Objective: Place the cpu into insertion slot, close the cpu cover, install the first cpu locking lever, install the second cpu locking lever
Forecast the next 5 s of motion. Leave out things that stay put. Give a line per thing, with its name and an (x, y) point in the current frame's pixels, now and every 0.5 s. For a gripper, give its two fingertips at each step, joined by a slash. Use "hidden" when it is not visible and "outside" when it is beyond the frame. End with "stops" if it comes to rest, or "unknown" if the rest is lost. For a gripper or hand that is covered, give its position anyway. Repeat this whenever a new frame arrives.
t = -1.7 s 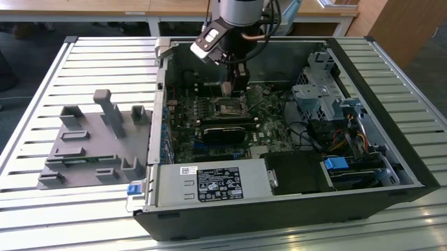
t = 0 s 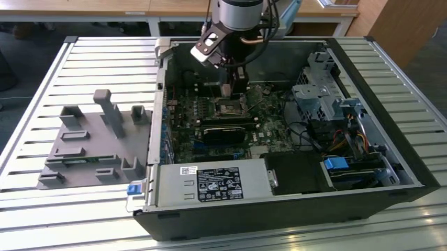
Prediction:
silver CPU chip: (230, 90) (229, 92) (229, 94) (229, 95) (229, 96) stops

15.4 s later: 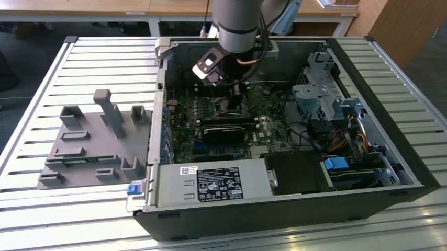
gripper: (231, 115)/(229, 102) (231, 112)/(230, 105) (230, 109)/(230, 107) (230, 108)/(230, 107) (230, 107)/(230, 107) (230, 107)/(230, 106) (231, 105)/(230, 105) (231, 103)/(231, 102) (231, 98)/(231, 97) (232, 92)/(231, 92) (231, 93)/(231, 93)

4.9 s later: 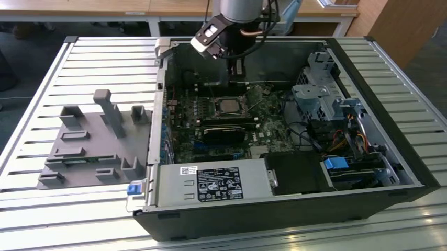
gripper: (231, 93)/(231, 92) (232, 96)/(232, 95) (236, 96)/(236, 96) (243, 96)/(243, 96) (246, 96)/(246, 96) (248, 96)/(248, 96) (252, 95)/(252, 95) (254, 95)/(254, 94) (257, 95)/(257, 94) (260, 95)/(259, 94) (261, 94)/(261, 94)

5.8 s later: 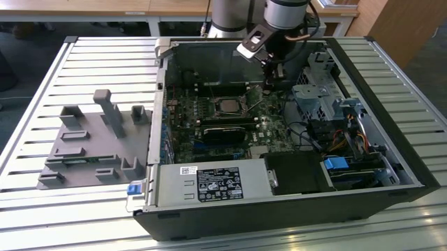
metal CPU socket cover: (254, 98) (254, 98) (254, 98) (254, 98) (250, 100) (244, 102) (238, 104) (231, 106) stops
gripper: (265, 94)/(265, 94) (267, 95)/(267, 94) (267, 95)/(267, 95) (267, 97)/(267, 96) (267, 98)/(267, 97) (263, 98)/(263, 98) (260, 98)/(260, 98) (256, 99)/(256, 98) (255, 99)/(255, 98) (254, 99)/(253, 98) (251, 99)/(251, 98)

